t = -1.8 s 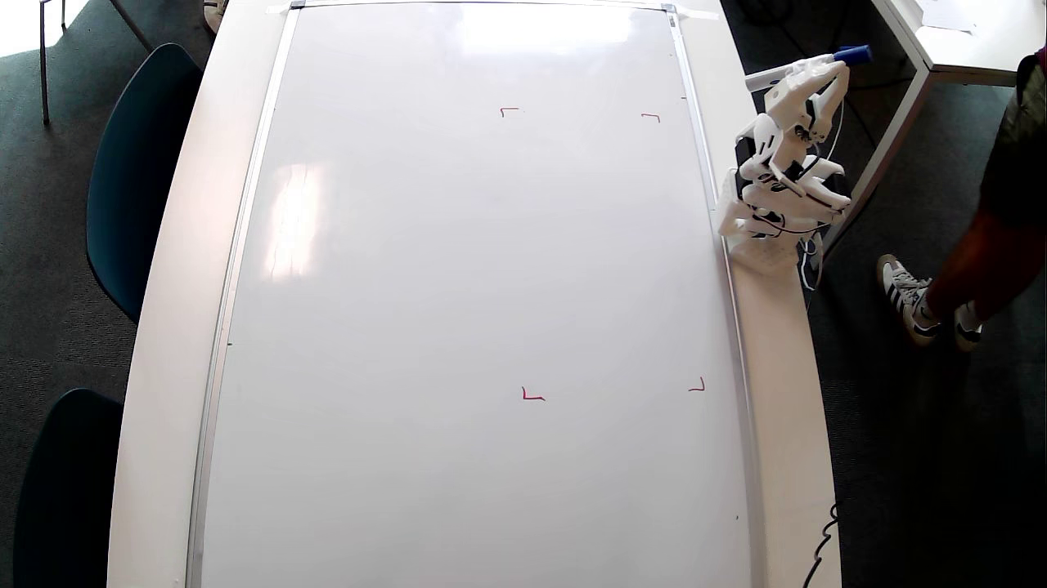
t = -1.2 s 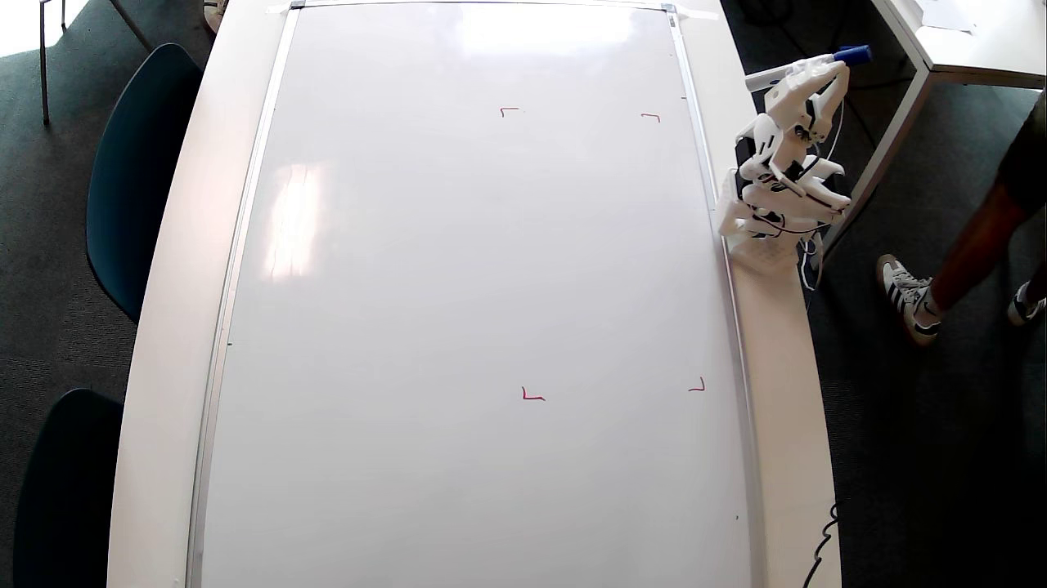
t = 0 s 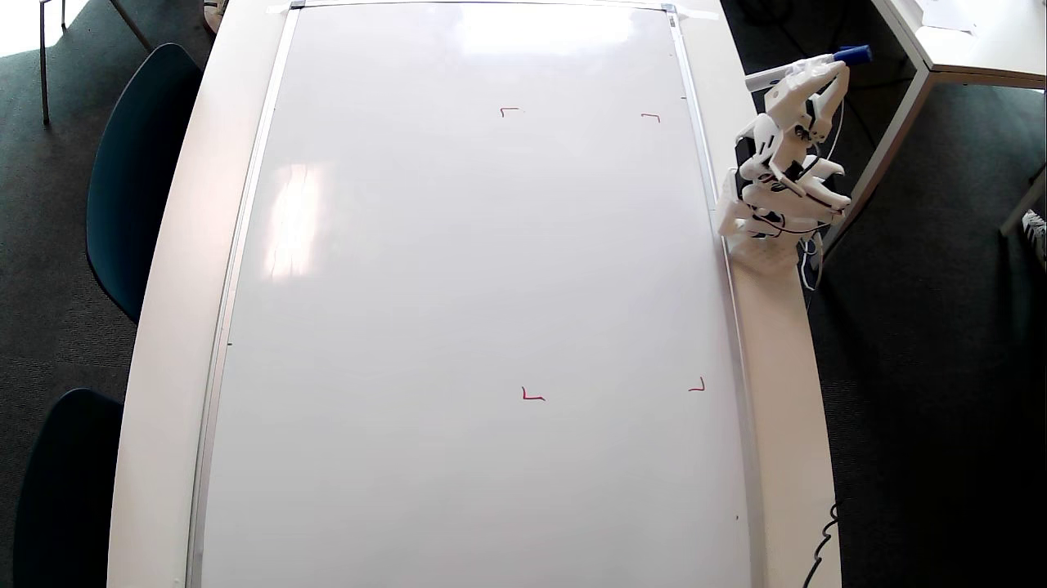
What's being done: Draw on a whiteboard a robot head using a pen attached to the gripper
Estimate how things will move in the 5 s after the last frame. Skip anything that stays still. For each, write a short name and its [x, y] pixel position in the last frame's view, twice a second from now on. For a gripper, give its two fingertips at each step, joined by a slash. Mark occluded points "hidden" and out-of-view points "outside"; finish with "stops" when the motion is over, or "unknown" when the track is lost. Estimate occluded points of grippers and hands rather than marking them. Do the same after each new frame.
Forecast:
white marker pen: [797, 70] [797, 70] [797, 70] [797, 70] [797, 70] [797, 70] [796, 58] [795, 41] hidden [653, 147] [600, 198]
robot gripper: [839, 64]/[847, 69] [839, 64]/[847, 69] [839, 64]/[847, 69] [839, 64]/[847, 69] [839, 64]/[847, 69] [839, 64]/[847, 69] [838, 47]/[845, 52] [836, 23]/[843, 28] outside [636, 191]/[645, 189] [591, 258]/[599, 256]

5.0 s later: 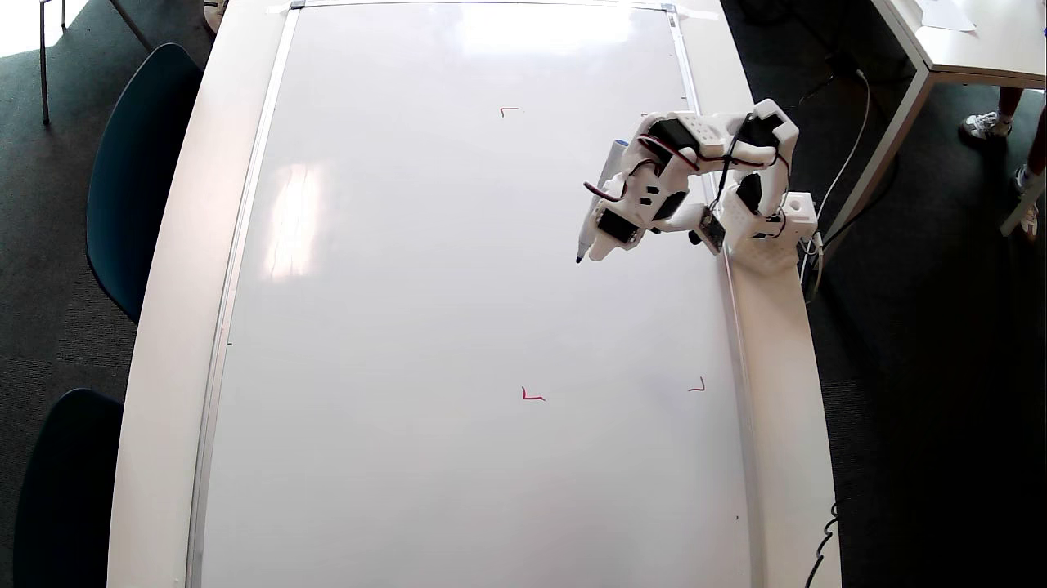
white marker pen: [600, 198] [558, 253] [563, 289] [545, 309] [560, 314] [592, 296] [621, 289] [649, 279] [651, 269] [645, 229] [645, 198]
robot gripper: [591, 258]/[599, 256] [563, 310]/[571, 310] [573, 341]/[581, 341] [553, 361]/[561, 361] [571, 364]/[579, 364] [609, 340]/[617, 340] [638, 332]/[646, 332] [666, 322]/[674, 320] [667, 310]/[676, 309] [661, 269]/[669, 269] [656, 240]/[664, 240]

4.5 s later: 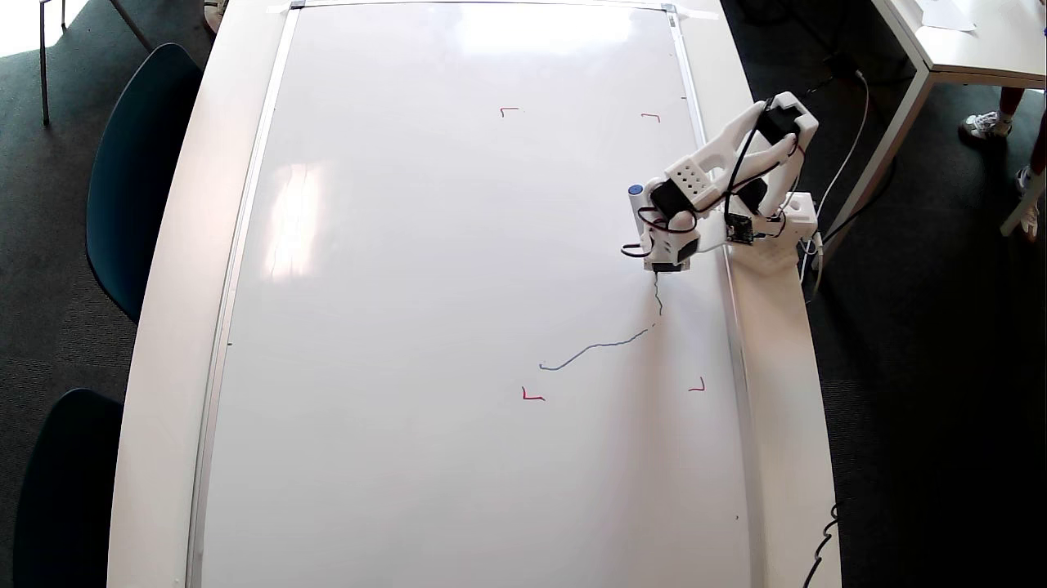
white marker pen: [645, 229] [645, 198] [645, 168] [644, 140] [637, 124] [613, 122] [576, 136] [540, 150] [546, 220] [555, 276] [558, 298]
robot gripper: [661, 269]/[669, 269] [656, 240]/[664, 240] [650, 210]/[659, 210] [645, 183]/[653, 183] [633, 167]/[642, 167] [602, 165]/[610, 165] [568, 180]/[577, 181] [535, 196]/[543, 198] [545, 269]/[553, 270] [557, 328]/[565, 328] [562, 349]/[570, 349]

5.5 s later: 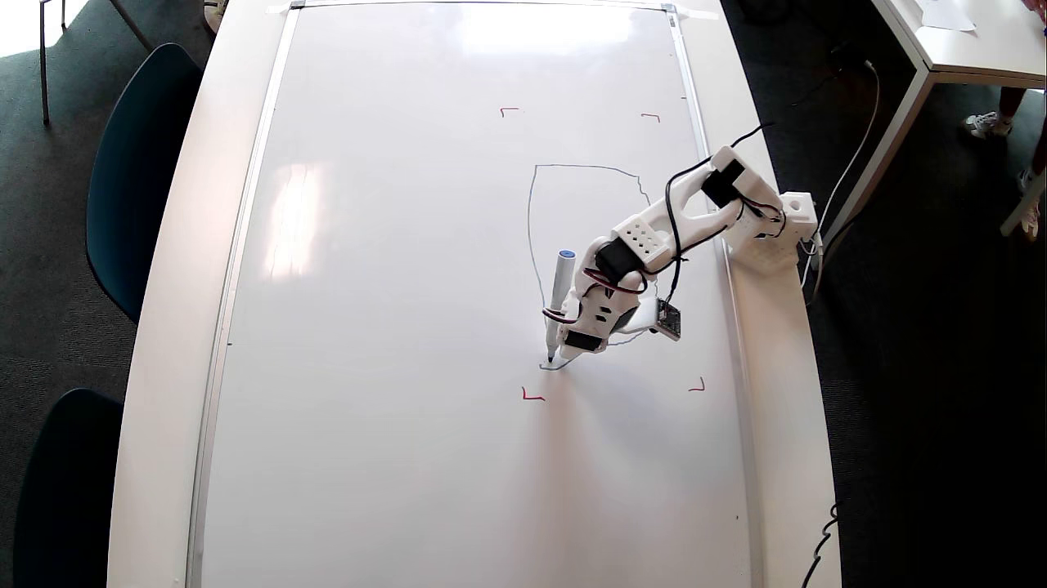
white marker pen: [558, 304] [577, 277] [582, 270] [576, 267] [574, 253] [592, 245] [607, 250] [594, 261] [596, 234] [592, 216] [586, 202]
robot gripper: [563, 356]/[571, 356] [583, 329]/[591, 329] [588, 321]/[596, 321] [580, 318]/[588, 318] [578, 304]/[586, 304] [598, 294]/[606, 294] [614, 298]/[622, 298] [598, 311]/[606, 311] [596, 289]/[605, 289] [591, 268]/[599, 268] [582, 249]/[591, 251]

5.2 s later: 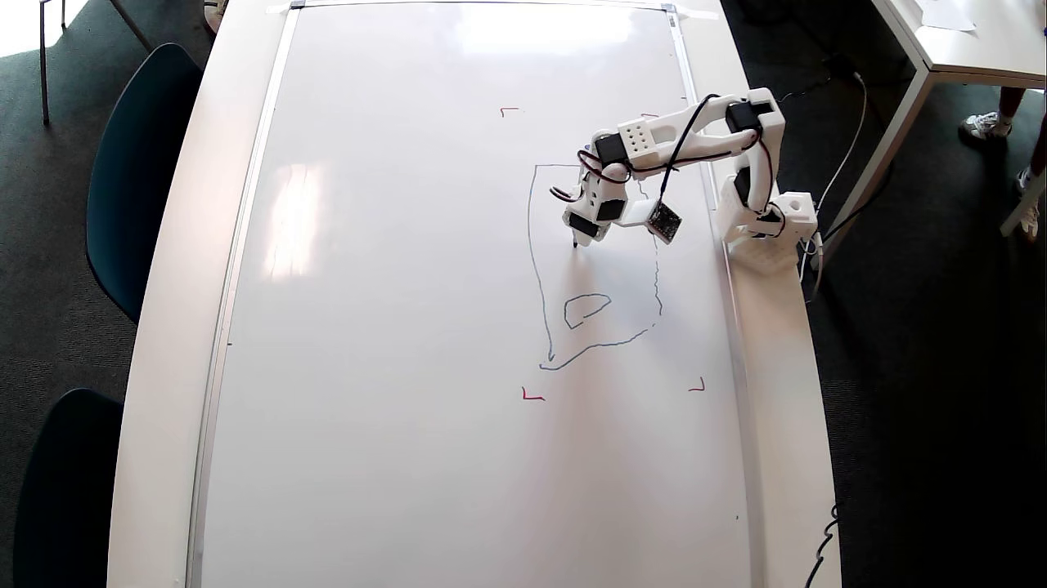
white marker pen: [584, 196] [586, 188] [588, 180] [588, 178] [587, 185] [585, 192] [581, 188] [596, 208] [602, 225] [605, 230] [608, 233]
robot gripper: [579, 242]/[587, 243] [581, 234]/[589, 235] [583, 225]/[591, 226] [584, 224]/[592, 224] [582, 232]/[591, 232] [581, 240]/[590, 240] [576, 238]/[585, 238] [596, 259]/[605, 259] [603, 275]/[611, 275] [607, 281]/[615, 281] [611, 283]/[619, 283]

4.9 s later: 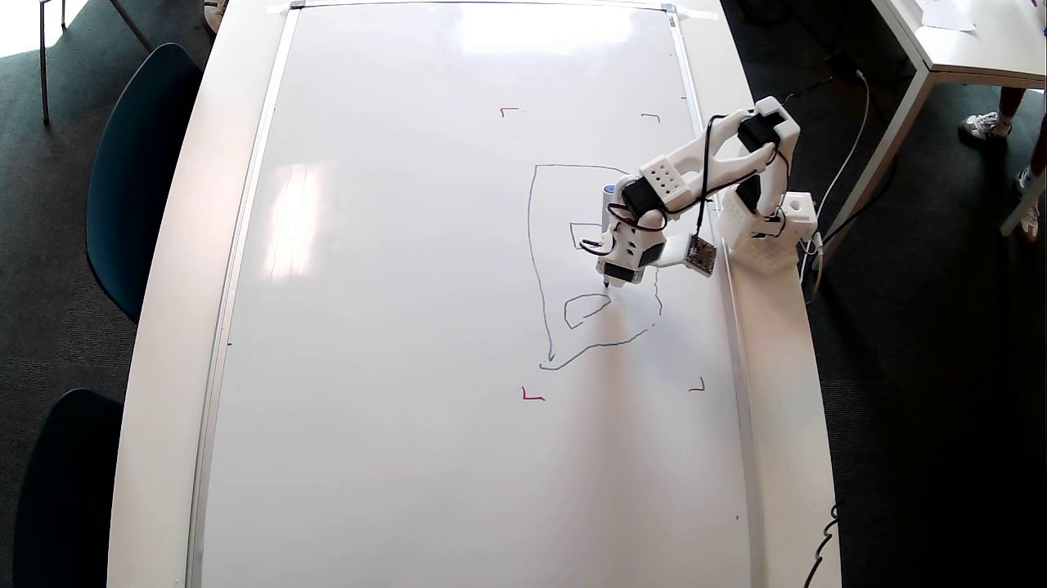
white marker pen: [609, 235] [606, 224] [610, 216] [627, 212] [623, 222] [617, 229] [610, 232] [591, 223] [572, 214] [556, 211] [542, 217]
robot gripper: [612, 286]/[620, 286] [607, 274]/[615, 274] [611, 265]/[619, 265] [630, 261]/[638, 261] [627, 271]/[635, 271] [618, 278]/[627, 278] [613, 281]/[622, 281] [591, 273]/[599, 273] [568, 265]/[576, 265] [549, 262]/[557, 262] [534, 268]/[542, 268]

